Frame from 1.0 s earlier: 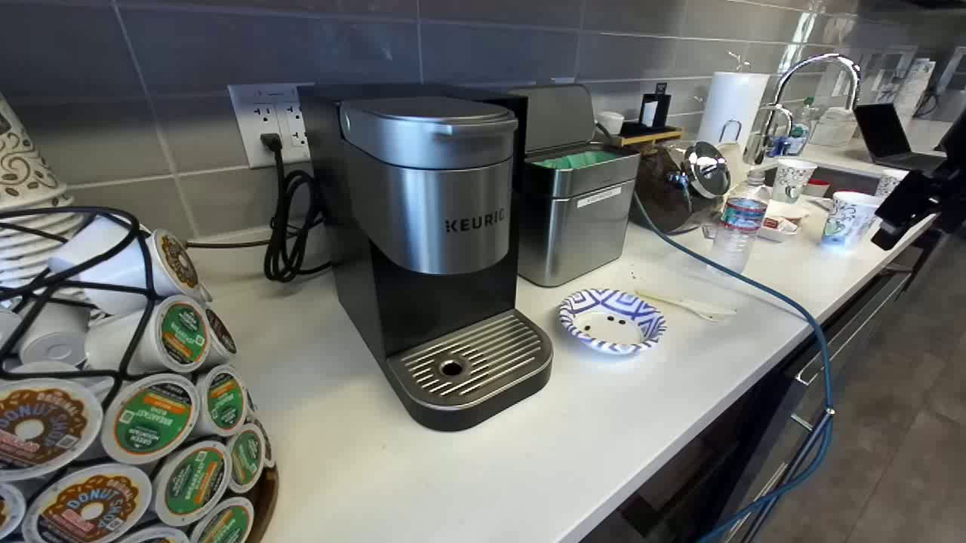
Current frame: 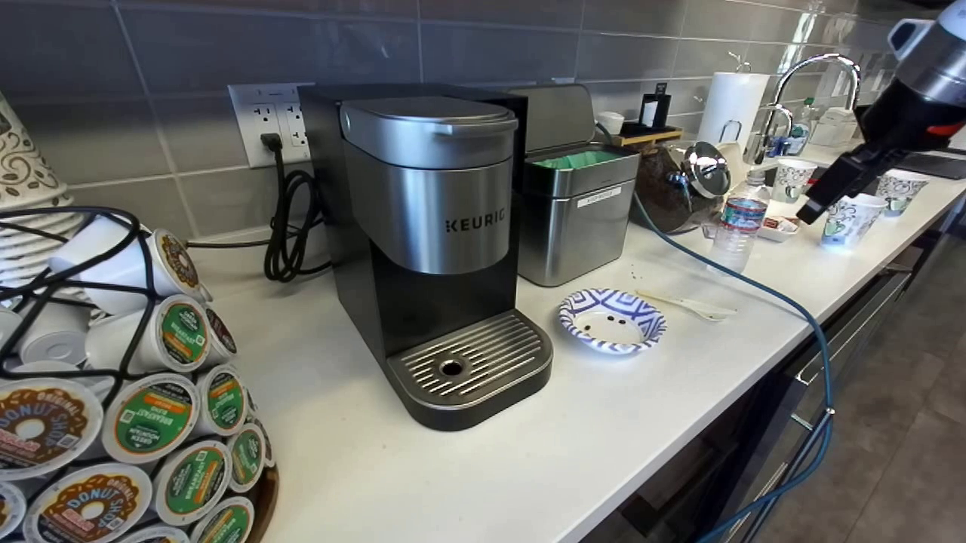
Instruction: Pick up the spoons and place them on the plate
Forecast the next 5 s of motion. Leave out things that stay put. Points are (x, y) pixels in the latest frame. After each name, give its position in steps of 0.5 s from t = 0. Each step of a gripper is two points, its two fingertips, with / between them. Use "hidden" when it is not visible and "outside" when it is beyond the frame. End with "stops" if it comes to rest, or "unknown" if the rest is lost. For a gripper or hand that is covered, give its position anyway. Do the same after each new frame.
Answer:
white plastic spoon: (681, 305) (681, 305) (681, 305) (681, 305) (681, 305) (680, 304) (678, 300) (675, 296) (654, 279) (611, 278) (589, 287)
white plastic spoon: (693, 305) (693, 305) (693, 305) (693, 305) (693, 305) (692, 304) (689, 299) (685, 294) (662, 276) (619, 276) (596, 285)
gripper: (843, 194)/(804, 219) (737, 214)/(721, 241) (727, 214)/(713, 241) (712, 244)/(701, 272) (693, 263)/(686, 290) (686, 282)/(681, 309) (679, 289)/(676, 305) (675, 296)/(674, 301) (656, 252)/(655, 257) (592, 248)/(591, 253) (583, 284)/(583, 289)

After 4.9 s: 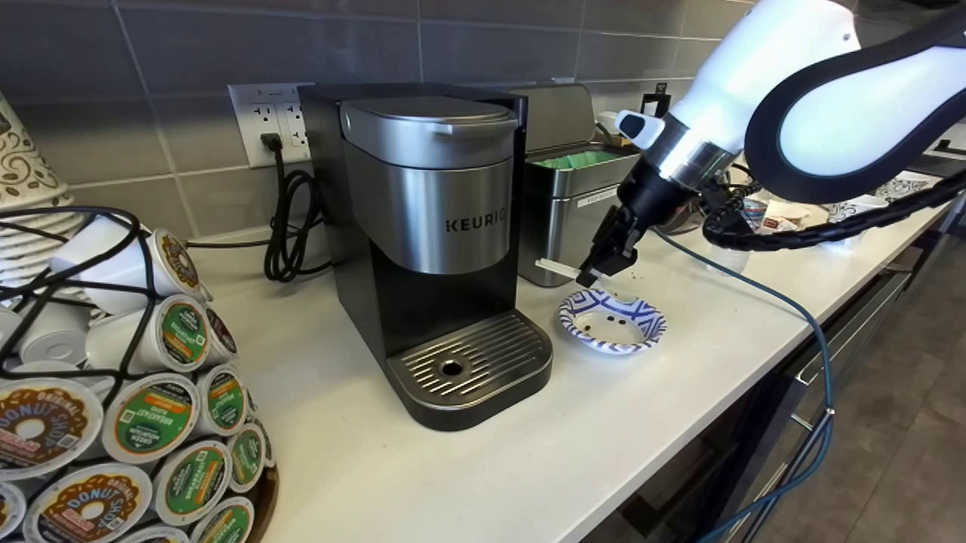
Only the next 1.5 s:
white plastic spoon: (587, 282) (593, 299) (592, 321) (592, 323)
white plastic spoon: (595, 281) (600, 298) (601, 312) (601, 314)
gripper: (582, 276)/(581, 281) (588, 295)/(588, 300) (590, 283)/(592, 306) (650, 237)/(659, 273)

